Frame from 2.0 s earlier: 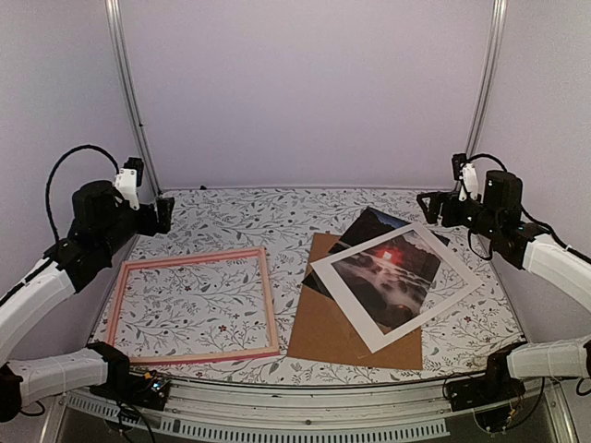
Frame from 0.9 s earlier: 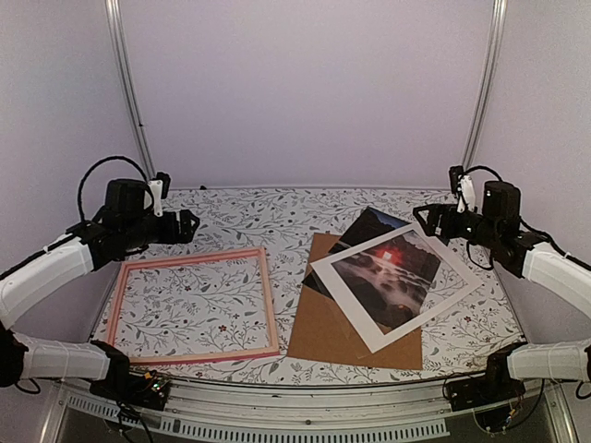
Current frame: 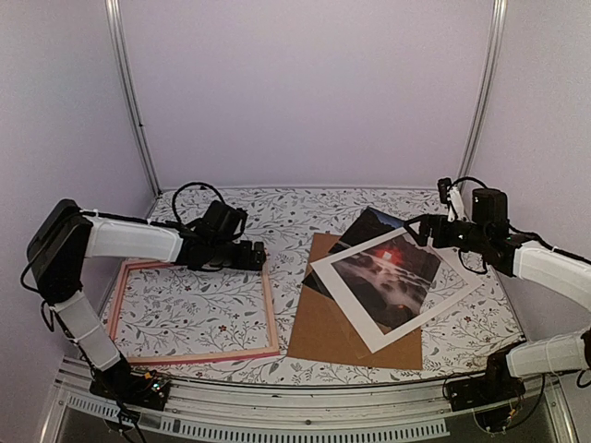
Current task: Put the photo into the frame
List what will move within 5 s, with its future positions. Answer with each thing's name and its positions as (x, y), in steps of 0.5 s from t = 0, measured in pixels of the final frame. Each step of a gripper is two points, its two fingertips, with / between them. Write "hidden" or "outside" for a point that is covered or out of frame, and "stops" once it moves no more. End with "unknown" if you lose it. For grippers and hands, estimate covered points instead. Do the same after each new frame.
pink wooden picture frame: (193, 304) (193, 304) (200, 290) (208, 274) (208, 279) (208, 279) (208, 279) (209, 278) (217, 273) (225, 267) (230, 269)
robot's left gripper: (232, 257)/(265, 258) (254, 275)/(279, 282) (265, 276)/(275, 281) (272, 296)/(278, 304) (251, 289)/(265, 308) (157, 260)/(190, 256) (136, 291)/(163, 270) (140, 303)/(157, 286) (150, 287)/(156, 283) (159, 260)/(164, 258) (173, 257)/(178, 256)
robot's right gripper: (404, 224)/(429, 224) (404, 230)/(428, 229) (405, 233)/(430, 232) (405, 234)/(430, 234) (404, 235)/(429, 235) (402, 235)/(426, 234) (399, 239)/(422, 239) stops

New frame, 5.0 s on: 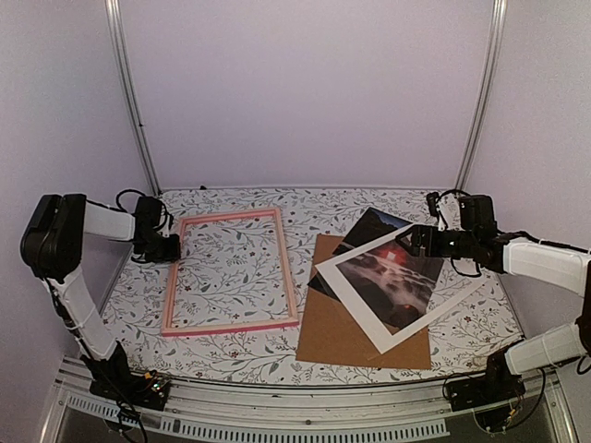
pink wooden picture frame: (231, 269) (238, 272) (242, 276) stops
white mat border: (401, 281) (401, 281) (401, 281) (401, 281) (397, 278) (392, 272) (390, 270) (388, 272) (388, 276) stops
brown backing board: (366, 301) (366, 301) (366, 301) (366, 301) (366, 301) (366, 301) (366, 301) (371, 309) (376, 317) stops
robot's left gripper: (174, 256)/(179, 256) (191, 249)/(196, 249) (177, 236)/(201, 237) (187, 223)/(213, 224) (233, 219)/(257, 222) (304, 239)/(325, 246) (325, 255)/(347, 263) (329, 265)/(345, 272) (323, 300)/(337, 308) (336, 274)/(355, 283) (335, 270)/(355, 277)
robot's right gripper: (396, 239)/(420, 241) (399, 248)/(425, 253) (440, 259)/(466, 274) (463, 272)/(487, 293) (458, 271)/(478, 293) (449, 250)/(470, 269) (445, 242)/(466, 259) (436, 237)/(457, 253) (433, 238)/(454, 254) (432, 252)/(453, 266) (427, 257)/(447, 270)

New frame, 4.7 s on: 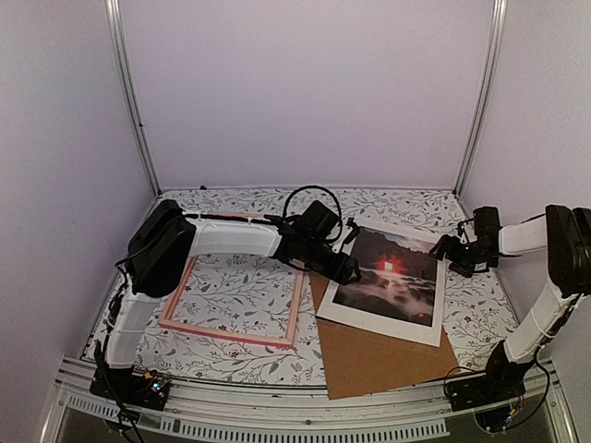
clear plastic sheet: (385, 282) (385, 282) (385, 282) (385, 282) (385, 282) (384, 277) (384, 262) (383, 245) (372, 226) (365, 216) (363, 214)
robot's left gripper: (339, 270)/(359, 278) (334, 269)/(354, 276) (335, 269)/(355, 274) (334, 270)/(353, 274) (332, 269)/(351, 274) (331, 269)/(350, 274) (327, 271)/(347, 277) (286, 227)/(312, 230) (185, 236)/(213, 231) (175, 257)/(201, 252) (192, 272)/(214, 268)
robot's right gripper: (430, 254)/(449, 267) (428, 258)/(447, 271) (428, 258)/(446, 271) (430, 261)/(447, 275) (431, 255)/(444, 267) (430, 246)/(437, 255) (433, 246)/(433, 246) (438, 206)/(438, 207) (419, 174)/(419, 174) (403, 170)/(403, 171) (403, 168)/(403, 168)

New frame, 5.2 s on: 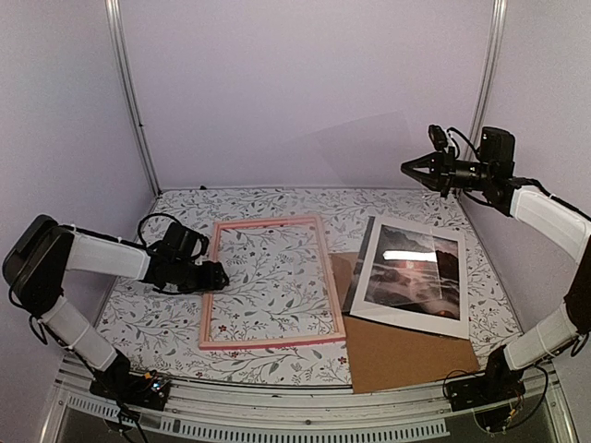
clear plastic sheet: (362, 214) (338, 221) (276, 233) (271, 265) (272, 274) (272, 279) (272, 281) (272, 284) (272, 285) (270, 280) (265, 263)
robot's left gripper: (207, 285)/(229, 281) (191, 268)/(219, 263) (147, 235)/(177, 221) (149, 235)/(178, 222) (155, 240)/(184, 229) (168, 247)/(197, 237) (168, 246)/(197, 237) (177, 254)/(207, 246) (191, 271)/(219, 264) (189, 269)/(216, 262) (165, 252)/(194, 241)
robot's right gripper: (402, 169)/(402, 169) (379, 175)/(379, 176) (313, 184)/(313, 184) (312, 238)/(312, 238) (317, 244)/(317, 244) (317, 250)/(321, 255) (318, 256)/(322, 260) (317, 262)/(320, 267) (313, 268)/(316, 272) (313, 261)/(313, 261) (301, 221)/(302, 222)

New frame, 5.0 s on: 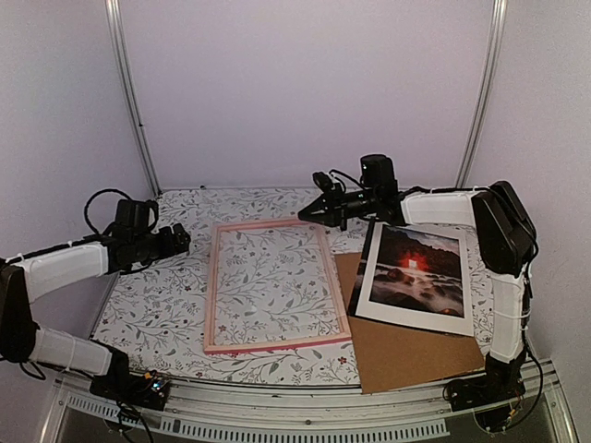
clear plastic sheet: (265, 262) (263, 267) (270, 274) (271, 276) (270, 279) stops
robot's left gripper: (160, 249)/(189, 238) (143, 241)/(173, 228) (144, 242)/(174, 229) (148, 246)/(177, 234) (152, 250)/(181, 239) (158, 253)/(189, 243) (164, 255)/(195, 247) (170, 258)/(201, 251) (176, 258)/(207, 251) (196, 262)/(228, 258) (222, 262)/(254, 260)
robot's right gripper: (299, 217)/(299, 218) (294, 228)/(294, 228) (311, 243)/(311, 243) (309, 247)/(309, 247) (306, 252)/(306, 252) (306, 254)/(306, 254) (306, 256)/(308, 259) (303, 255)/(309, 261) (302, 253)/(310, 260) (304, 252)/(313, 259) (307, 250)/(318, 255)

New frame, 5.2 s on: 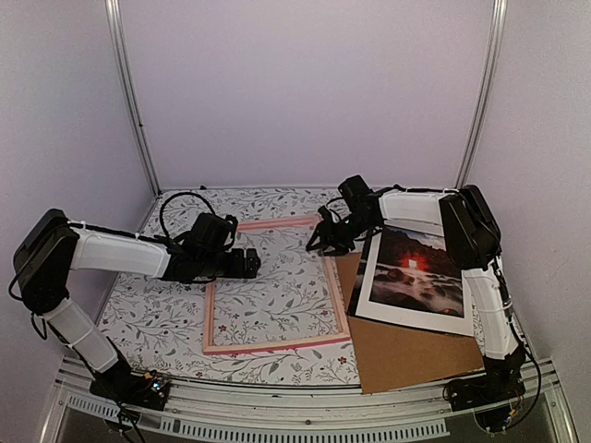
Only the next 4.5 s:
pink wooden picture frame: (272, 282) (272, 282) (272, 282) (271, 283) (264, 285) (257, 286) stops
white mat border: (417, 273) (417, 273) (417, 273) (417, 273) (417, 273) (417, 273) (417, 273) (411, 273) (403, 271) (400, 268)
sunset landscape photo: (411, 272) (411, 272) (411, 272) (411, 272) (411, 272) (411, 272) (411, 272) (405, 272) (395, 271) (392, 269)
clear plastic sheet: (272, 282) (272, 282) (272, 282) (271, 283) (264, 285) (257, 286) stops
robot's left gripper: (228, 264)/(260, 263) (229, 264)/(262, 264) (209, 257)/(244, 259) (187, 261)/(220, 261) (195, 256)/(227, 256) (218, 252)/(247, 254) (260, 256)/(289, 264) (315, 272)/(342, 283) (348, 277)/(373, 286) (347, 280)/(371, 289)
robot's right gripper: (308, 249)/(320, 254) (314, 245)/(326, 248) (326, 242)/(340, 243) (326, 273)/(339, 274) (310, 291)/(323, 290) (410, 248)/(424, 252) (465, 263)/(477, 271) (458, 267)/(467, 275) (452, 272)/(457, 276) (447, 265)/(451, 269)

